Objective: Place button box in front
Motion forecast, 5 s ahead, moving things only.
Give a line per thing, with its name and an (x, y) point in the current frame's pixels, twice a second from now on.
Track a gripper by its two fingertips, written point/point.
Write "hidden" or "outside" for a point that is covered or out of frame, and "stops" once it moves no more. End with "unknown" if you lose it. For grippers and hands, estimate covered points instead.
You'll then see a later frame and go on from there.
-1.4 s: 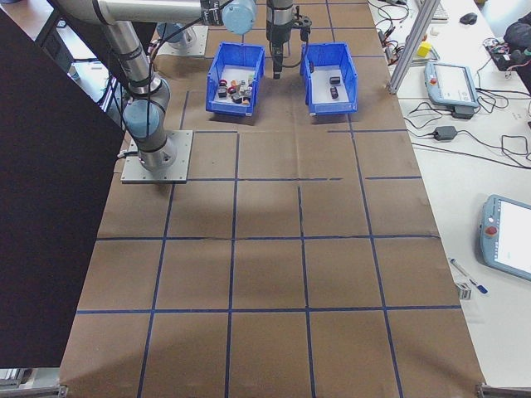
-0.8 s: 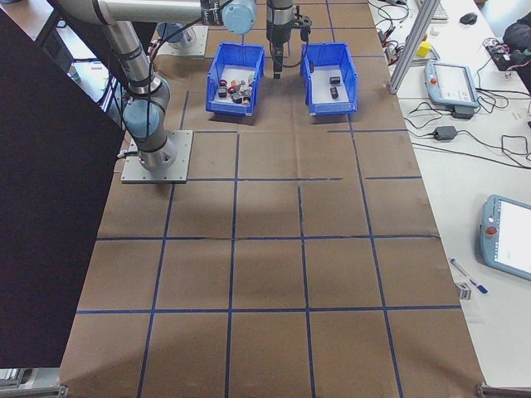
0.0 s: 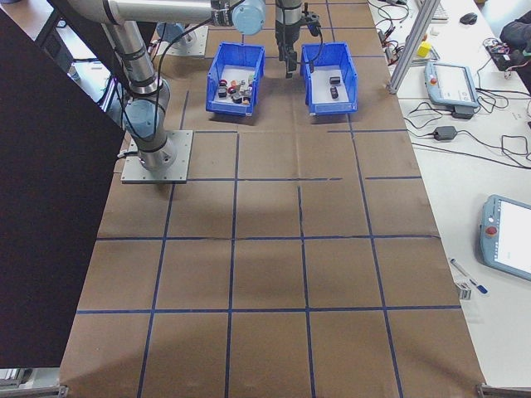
blue bin full of buttons: (236, 79) (236, 79) (236, 79) (236, 79) (236, 79) (236, 79) (236, 79) (249, 70) (265, 59) (286, 52) (318, 50)
blue bin with few black parts: (329, 78) (329, 78) (329, 78) (329, 78) (330, 78) (331, 77) (332, 77) (342, 85) (355, 95) (355, 107) (330, 127)
robot's left gripper: outside outside/(259, 5) (215, 30)/(231, 35) (200, 47)/(218, 51) (203, 54)/(221, 59) (208, 62)/(223, 66) (216, 69)/(216, 69) (219, 66)/(219, 66) (239, 53)/(239, 53) (268, 38)/(268, 38) (293, 37)/(293, 37)
robot's right gripper: (283, 62)/(289, 78) (300, 63)/(317, 76) (310, 52)/(332, 57) (305, 46)/(326, 47) (300, 58)/(320, 59) (304, 72)/(312, 72) (309, 70)/(311, 70) (316, 65)/(318, 65) (331, 78)/(333, 78) (333, 99)/(334, 99) (308, 116)/(310, 116)

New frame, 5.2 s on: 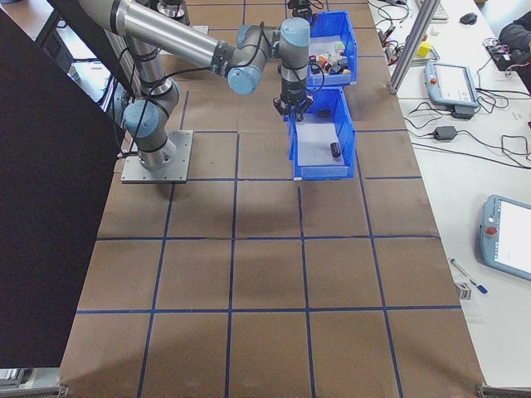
blue bin full of buttons: (329, 49) (328, 59) (328, 70) (327, 78) stops
blue bin with few black parts: (321, 133) (314, 134) (306, 135) (299, 135) (292, 134) (283, 132) (270, 125) (264, 107) (260, 94) (258, 88) (256, 87)
robot's left gripper: (302, 40)/(302, 40) (314, 59)/(314, 59) (309, 70)/(309, 70) (305, 72)/(305, 72) (297, 70)/(314, 67) (298, 63)/(318, 60) (293, 39)/(313, 36) outside/(292, 5) outside outside outside
robot's right gripper: (296, 120)/(298, 120) (281, 124)/(282, 124) (278, 125)/(280, 125) (271, 122)/(272, 122) (265, 122)/(267, 122) (257, 121)/(259, 121) (244, 114)/(247, 114) (239, 97)/(241, 97) (238, 83)/(240, 83) (233, 77)/(242, 77) (227, 75)/(247, 75)

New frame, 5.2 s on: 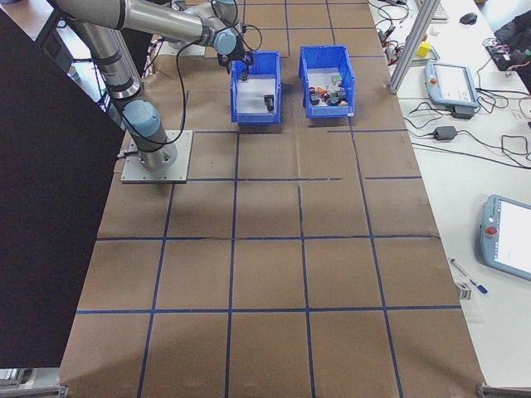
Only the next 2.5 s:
robot's right gripper: (229, 74)/(248, 74) (236, 65)/(256, 66) (257, 63)/(276, 70) (273, 66)/(280, 81) (288, 63)/(287, 79) (289, 63)/(287, 79)

